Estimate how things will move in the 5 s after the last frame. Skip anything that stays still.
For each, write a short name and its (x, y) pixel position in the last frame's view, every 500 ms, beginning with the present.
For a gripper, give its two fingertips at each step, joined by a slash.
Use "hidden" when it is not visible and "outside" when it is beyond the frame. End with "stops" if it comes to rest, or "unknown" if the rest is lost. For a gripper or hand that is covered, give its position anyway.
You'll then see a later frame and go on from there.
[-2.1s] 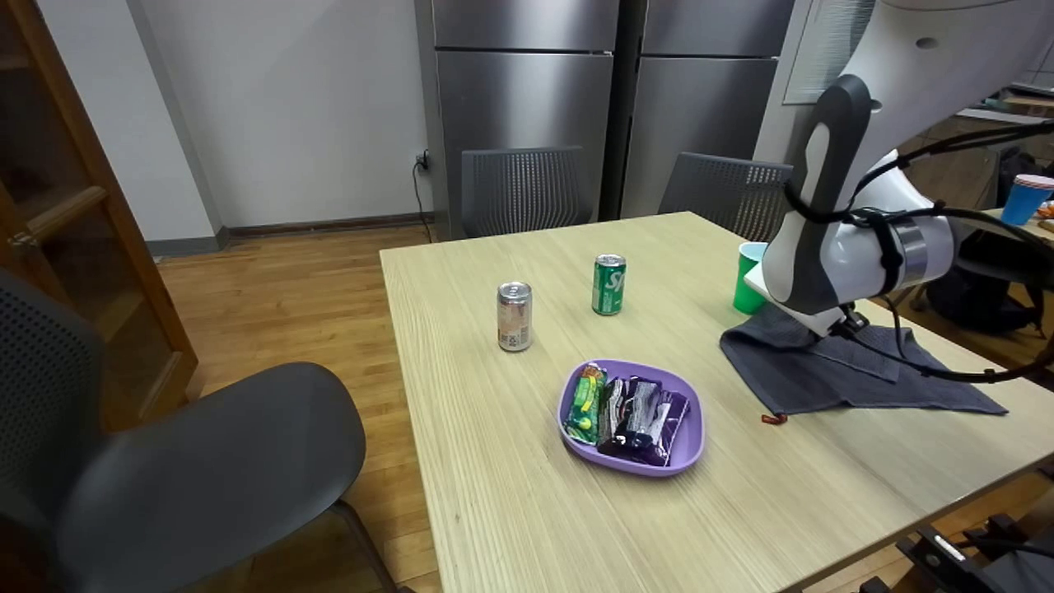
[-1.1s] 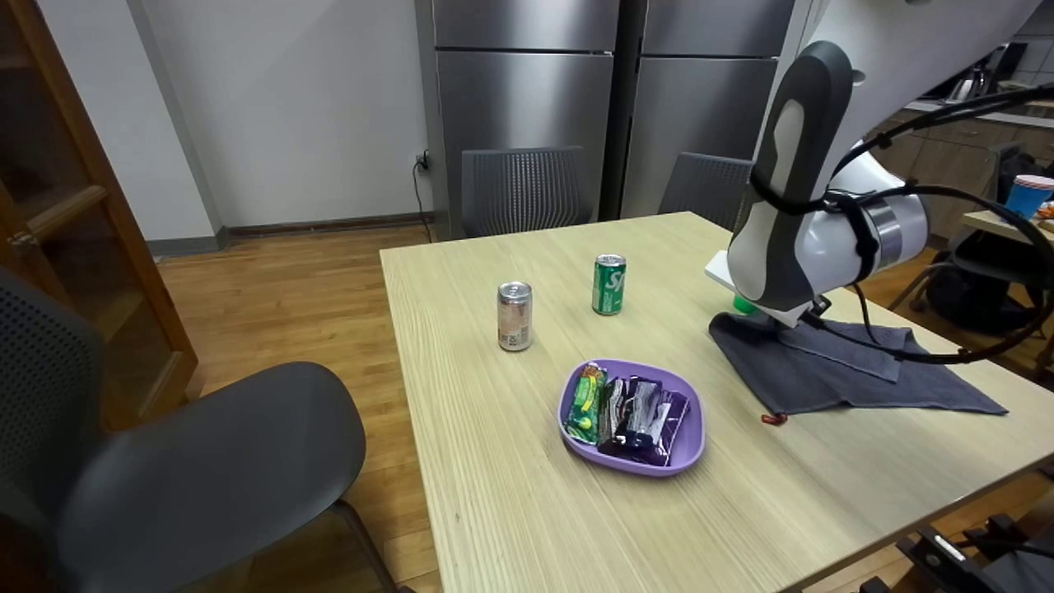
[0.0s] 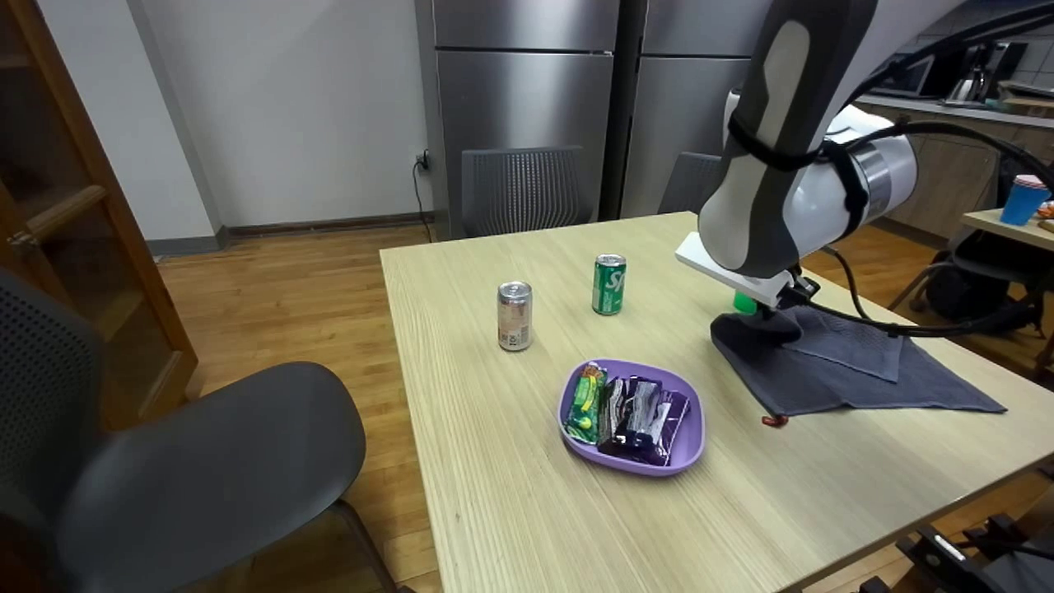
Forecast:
dark gray towel: (835, 364) (826, 369) (817, 374) (813, 369) (809, 364) (797, 353) (766, 323) (736, 301) (706, 271) (674, 241) (648, 221)
gripper: (769, 315)/(766, 314) (755, 309)/(753, 308) (748, 297)/(746, 296) (745, 277)/(742, 275) (750, 250)/(747, 249) (750, 220)/(748, 218) (746, 182)/(745, 181) (739, 153)/(737, 151) (724, 125)/(722, 124) (709, 85)/(707, 84) (693, 42)/(691, 40)

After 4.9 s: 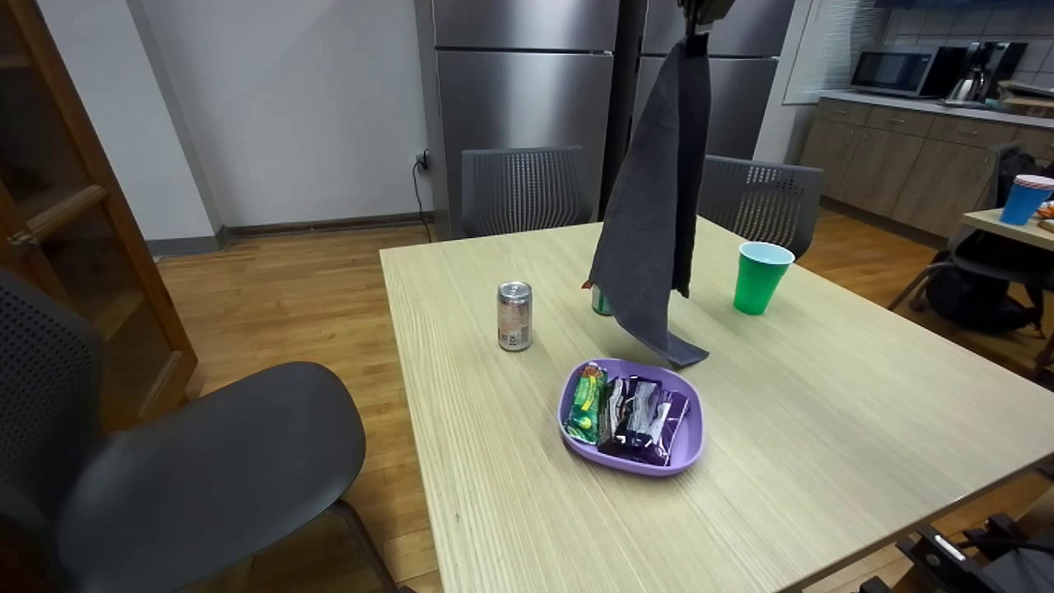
dark gray towel: (651, 219) (639, 227) (628, 235) (621, 252) (624, 274) (625, 284) (620, 291) (621, 303) (624, 313) (625, 317) (630, 324)
gripper: (694, 54)/(693, 52) (692, 27)/(690, 26) (677, 52)/(675, 51) (668, 106)/(666, 105) (675, 128)/(673, 126) (674, 146)/(672, 145) (668, 151)/(666, 150) (675, 172)/(672, 171) (682, 201)/(679, 200) (687, 202)/(684, 201) (699, 224)/(695, 224)

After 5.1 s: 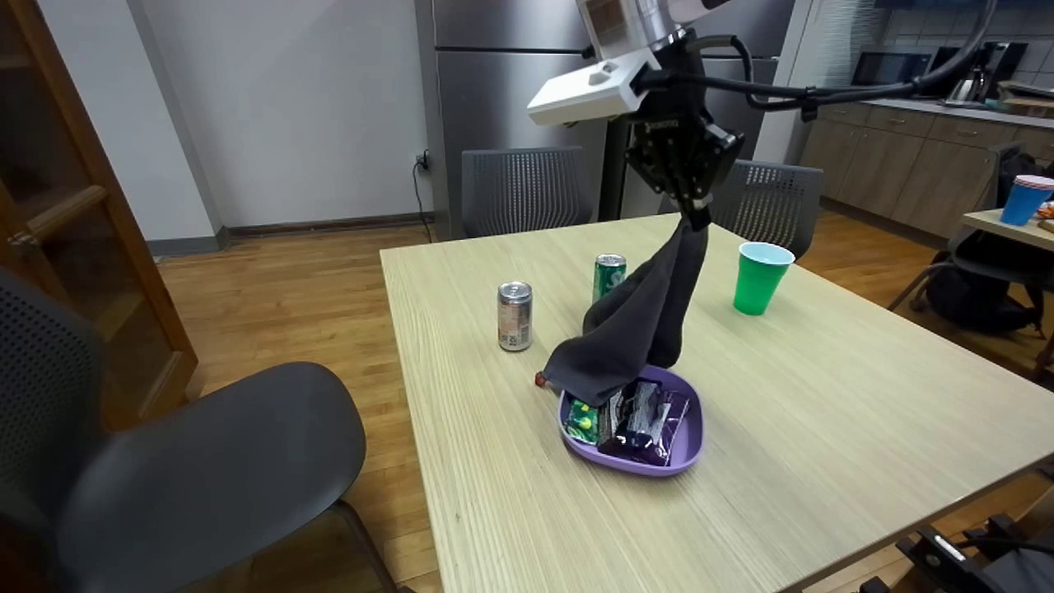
dark gray towel: (631, 324) (642, 326) (657, 333) (665, 341) (657, 358) (650, 371) (646, 381) (651, 393) (655, 403) (660, 411) (664, 419)
gripper: (700, 228)/(697, 228) (721, 230)/(717, 229) (746, 245)/(742, 245) (753, 272)/(748, 272) (755, 316)/(750, 317) (747, 347)/(742, 348) (748, 368)/(743, 369) (754, 399)/(749, 400) (755, 421)/(751, 422) (756, 425)/(742, 429) (762, 406)/(702, 424)

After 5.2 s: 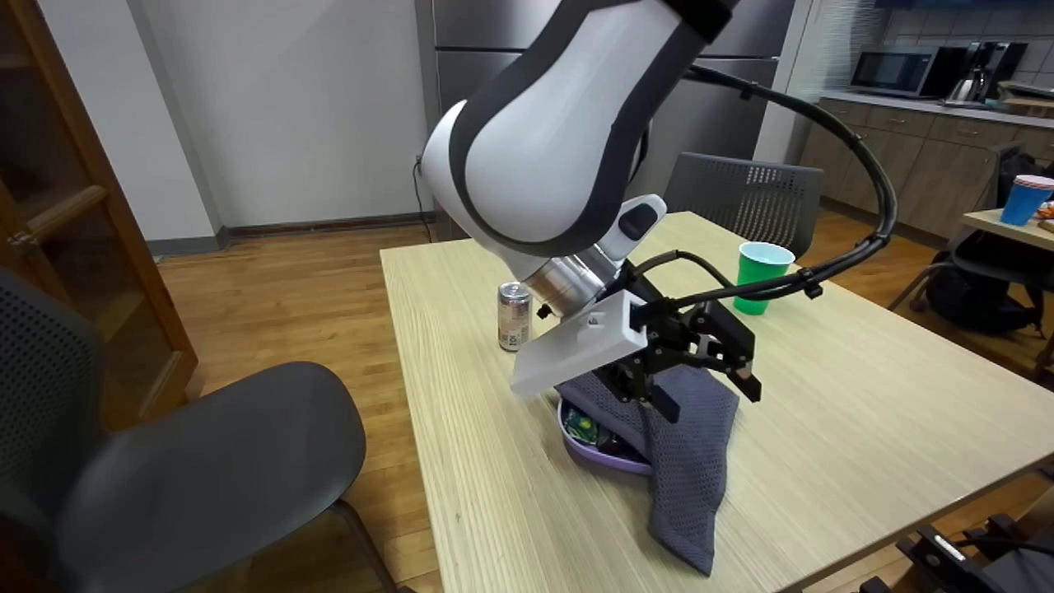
gripper: (753, 395)/(678, 417) (694, 384)/(621, 397) (647, 370)/(581, 379) (612, 370)/(551, 379) (597, 374)/(541, 384) (590, 376)/(537, 386) (590, 375)/(540, 386) (591, 373)/(541, 384) (590, 376)/(541, 387) (590, 377)/(551, 386) (577, 383)/(566, 385)

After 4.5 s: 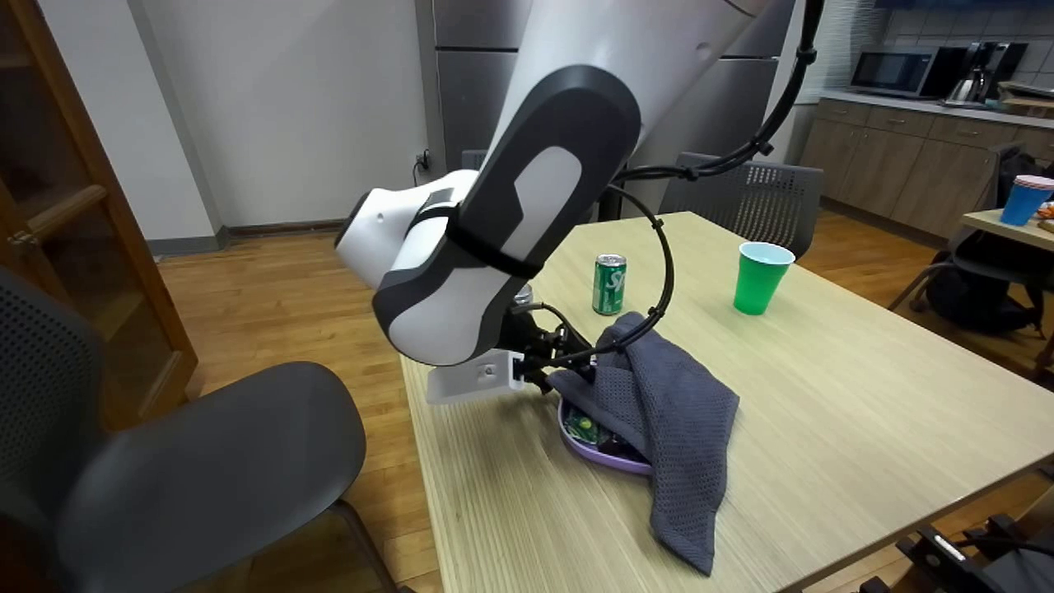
dark gray towel: (660, 422) (660, 423) (660, 423) (650, 423) (640, 423) (630, 423) (624, 424) (624, 430) stops
gripper: (591, 377)/(549, 386) (579, 382)/(565, 385) (559, 383)/(555, 383) (533, 379)/(529, 380) (503, 375)/(500, 376) (480, 376)/(476, 377) (470, 384)/(466, 385) (484, 395)/(477, 397) (500, 387)/(459, 396) (503, 354)/(439, 364) (539, 321)/(469, 327)

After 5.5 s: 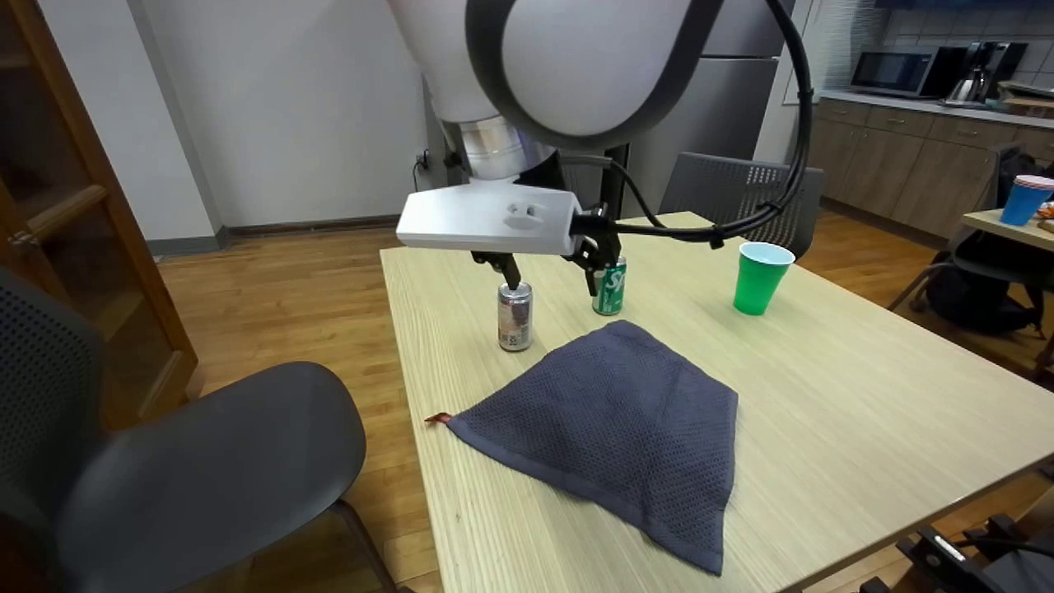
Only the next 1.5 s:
gripper: (590, 289)/(516, 286) (633, 273)/(559, 261) (670, 267)/(596, 248) (680, 265)/(604, 246)

